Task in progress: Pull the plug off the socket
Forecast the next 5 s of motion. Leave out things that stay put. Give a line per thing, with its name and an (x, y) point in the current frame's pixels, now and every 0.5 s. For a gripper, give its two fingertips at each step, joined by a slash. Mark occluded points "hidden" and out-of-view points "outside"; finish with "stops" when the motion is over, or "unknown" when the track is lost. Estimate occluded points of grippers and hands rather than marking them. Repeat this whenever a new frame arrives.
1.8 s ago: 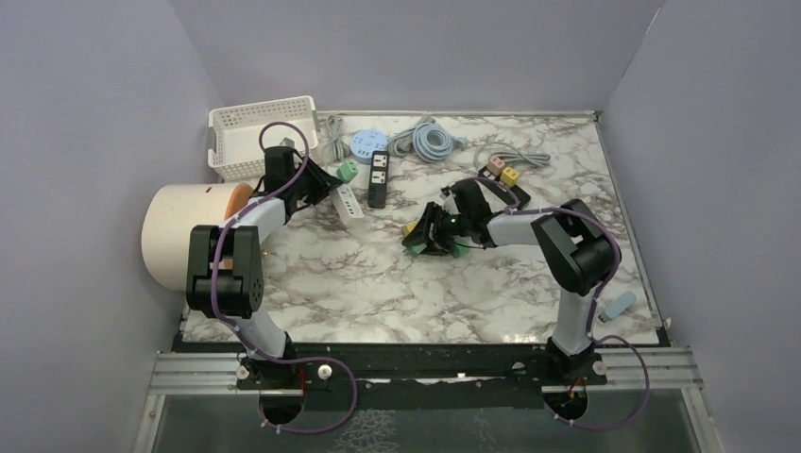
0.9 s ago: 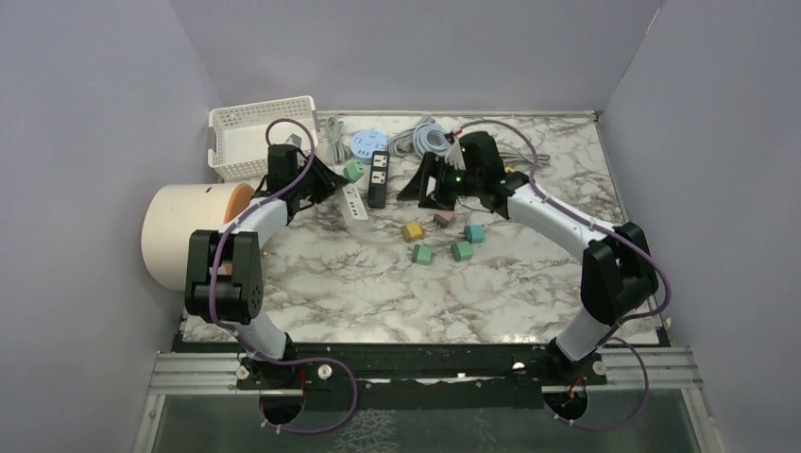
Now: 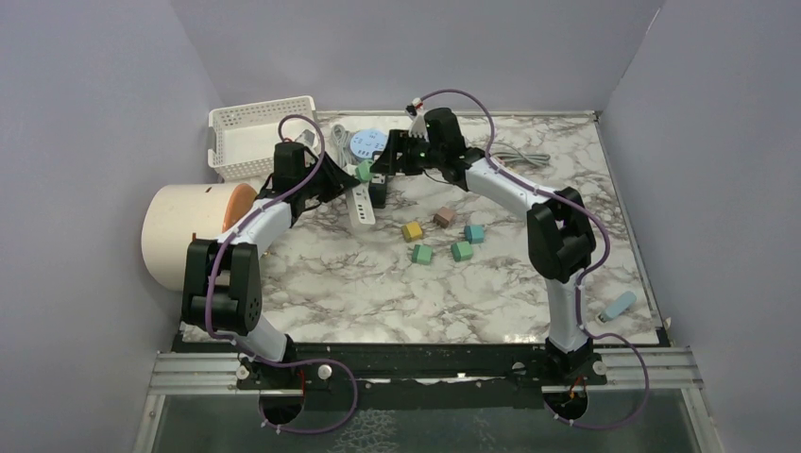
white power strip: (360, 203) (363, 203) (363, 206) (346, 203) (345, 206) (340, 208) stops
green plug: (364, 171) (368, 173) (370, 176) (410, 130) (430, 217) (423, 214) stops
robot's left gripper: (353, 186)/(359, 181) (356, 184)/(362, 180) (354, 187)/(360, 183) (336, 187)/(343, 182) (337, 193)/(344, 188) (326, 200)/(351, 185) (323, 194)/(349, 180) (325, 193)/(351, 180) (329, 189)/(354, 177) (330, 189)/(355, 177) (348, 176)/(373, 165)
robot's right gripper: (370, 170)/(388, 170) (355, 163)/(369, 162) (363, 172)/(369, 172) (404, 126)/(408, 128) (422, 211)/(428, 212) (413, 205)/(418, 206) (409, 204)/(423, 204) (457, 149)/(480, 142) (490, 144)/(512, 133) (485, 165)/(501, 157) (490, 167)/(496, 164)

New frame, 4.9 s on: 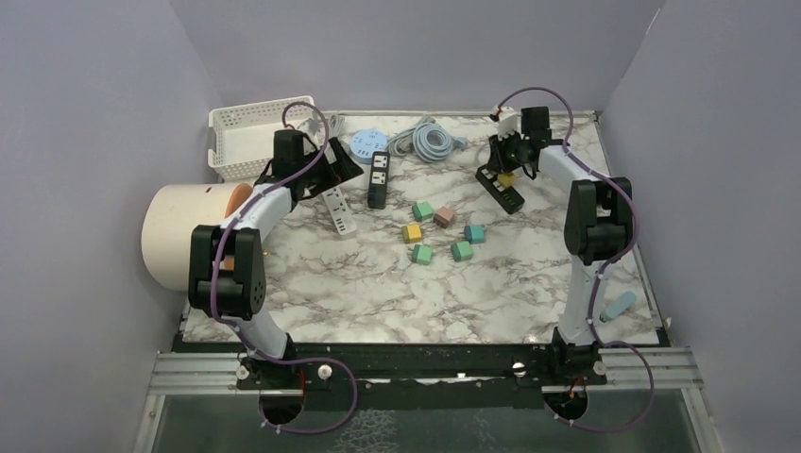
black power strip: (499, 189) (499, 163) (497, 138) (491, 144) (471, 137) (448, 131) (426, 125) (425, 126) (424, 128) (426, 132) (439, 136)
pink plug: hidden hidden (499, 116) (496, 123) (490, 144) (482, 180) (474, 216) (470, 217) (466, 206) (461, 203) (461, 203)
yellow plug: (506, 179) (509, 155) (509, 130) (503, 138) (486, 136) (463, 129) (441, 121) (439, 124) (438, 124) (440, 129) (452, 134)
bundled grey power cord: (517, 158) (527, 154) hidden hidden hidden hidden (448, 123) stops
robot's left gripper: (338, 182)/(363, 171) (419, 150)/(444, 146) (467, 148)/(491, 149) (485, 162)/(503, 162) (486, 160)/(493, 159) (452, 151)/(459, 149) (428, 144)/(435, 142) (426, 146)/(433, 144) (425, 145)/(432, 144) (428, 151)/(435, 149) (445, 157)/(452, 156)
robot's right gripper: (490, 167)/(496, 165) (493, 153)/(500, 150) (496, 111)/(504, 110) (491, 119)/(498, 118) (505, 115)/(513, 115) (503, 145)/(510, 144) (472, 217)/(477, 218) (468, 217)/(472, 219) (473, 212)/(488, 214) (479, 172)/(499, 172) (463, 136)/(478, 135)

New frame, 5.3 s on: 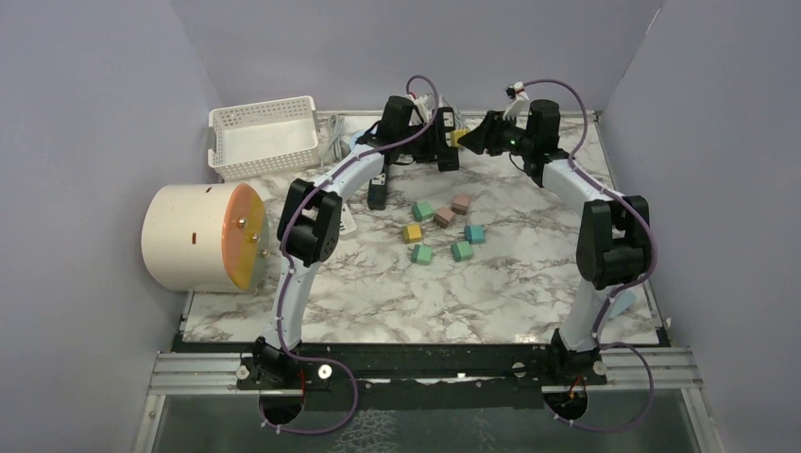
black power strip: (447, 139) (441, 136) (434, 133) (427, 130) hidden hidden hidden (418, 176) stops
yellow plug: (459, 136) (463, 128) (467, 119) (471, 110) (433, 176) (394, 243) (385, 248) stops
robot's left gripper: (447, 158)/(454, 157) (448, 155)/(455, 155) (448, 152)/(455, 151) (428, 149)/(435, 147) (397, 154)/(410, 150) (362, 145)/(386, 139) (341, 159)/(367, 152) stops
robot's right gripper: (460, 140)/(470, 139) (458, 135)/(461, 134) (463, 131)/(469, 131) (470, 110)/(474, 109) (416, 224)/(419, 220) (387, 255)/(390, 251) (375, 238)/(386, 226) (413, 236)/(426, 224) (412, 249)/(427, 235) (414, 261)/(426, 246) (429, 269)/(439, 259)

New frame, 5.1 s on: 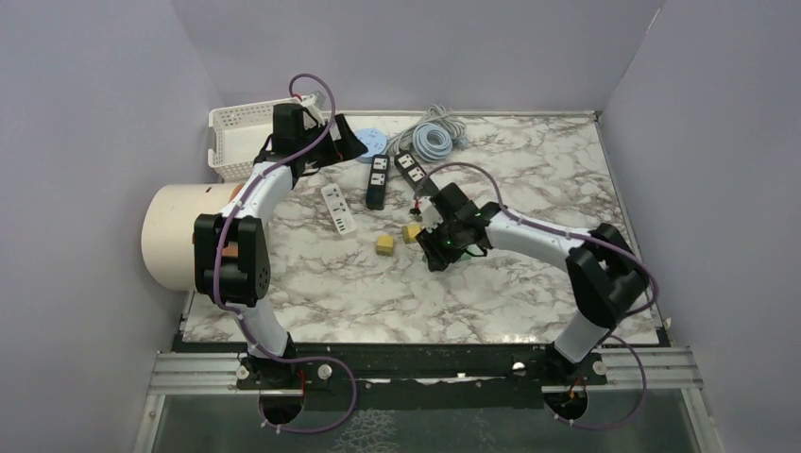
green plug: (462, 250) (462, 250) (462, 250) (462, 250) (462, 250) hidden hidden (496, 214) (494, 223) (493, 231) (492, 230)
robot's right gripper: (433, 265)/(443, 256) (510, 217)/(525, 220) (500, 227)/(523, 228) (460, 242)/(470, 221) (462, 263)/(461, 239) (460, 262)/(458, 239) (451, 261)/(451, 246) (479, 169)/(494, 165) (485, 220)/(499, 223) (474, 221)/(506, 228) (421, 188)/(453, 184)

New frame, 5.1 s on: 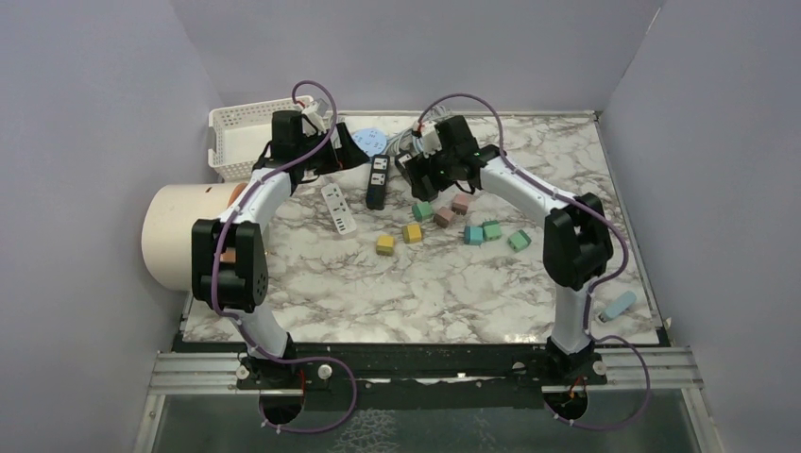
green plug: (422, 212) (422, 212) hidden hidden hidden (423, 212) (421, 209) hidden (517, 205) (515, 215) (514, 222)
robot's right gripper: (414, 194)/(438, 179) (426, 206)/(421, 178) (419, 226)/(409, 204) (418, 230)/(407, 209) (419, 223)/(410, 201) (423, 222)/(415, 203) (418, 217)/(413, 205) (434, 155)/(444, 145) (511, 201)/(524, 206) (509, 217)/(522, 222) (494, 193)/(517, 198)

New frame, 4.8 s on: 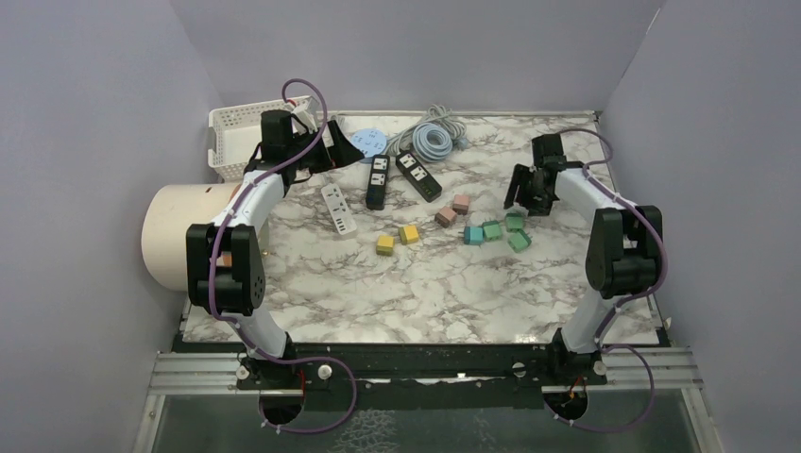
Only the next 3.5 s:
pink plug: (461, 203) (461, 203) (458, 206) (451, 216) (446, 221) stops
pink plug: (446, 216) (446, 216) (444, 218) (437, 226) (433, 233) stops
robot's left gripper: (339, 160)/(363, 154) (339, 160)/(363, 154) (340, 160)/(363, 154) (339, 160)/(363, 154) (339, 160)/(363, 155) (338, 158)/(363, 154) (324, 150)/(355, 152) (314, 145)/(351, 151)
robot's right gripper: (506, 207)/(528, 214) (464, 183)/(486, 185) (453, 196)/(472, 198) (444, 217)/(459, 218) (434, 212)/(454, 214) (450, 211)/(475, 209) (475, 182)/(512, 181) (503, 184)/(543, 188)

